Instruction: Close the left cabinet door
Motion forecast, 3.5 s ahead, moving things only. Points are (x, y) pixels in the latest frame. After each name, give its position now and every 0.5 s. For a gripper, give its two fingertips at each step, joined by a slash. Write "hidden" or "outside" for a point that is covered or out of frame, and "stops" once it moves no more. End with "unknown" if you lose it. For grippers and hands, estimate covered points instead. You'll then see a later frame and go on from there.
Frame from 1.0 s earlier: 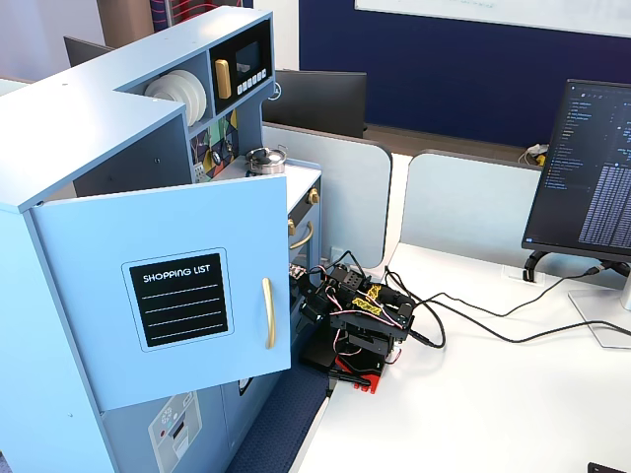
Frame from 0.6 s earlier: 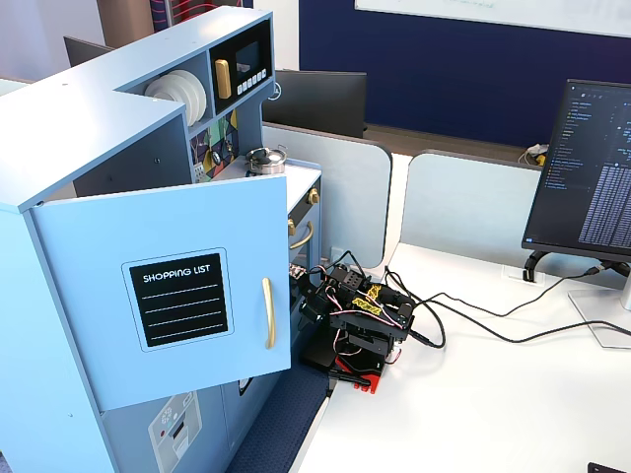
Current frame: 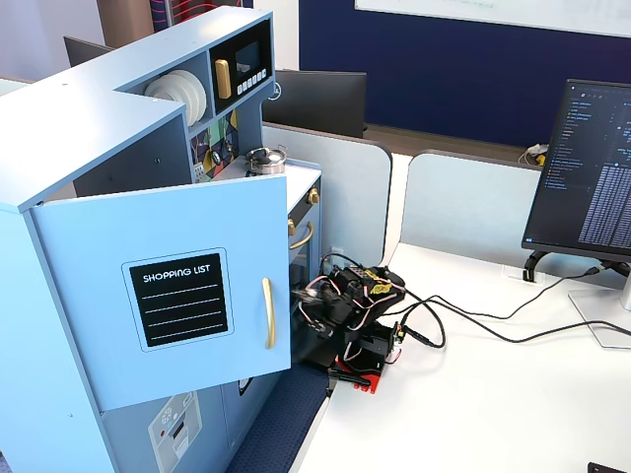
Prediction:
blue cabinet door with shopping list: (175, 288) (175, 288) (174, 286) (169, 280) (138, 257) (131, 253) stops
black robot gripper: (293, 342)/(298, 351) (319, 381)/(329, 392) (303, 391)/(316, 401) (254, 380)/(264, 394) (177, 311)/(182, 324) (219, 320)/(224, 331) (266, 326)/(270, 334) (291, 330)/(295, 335)

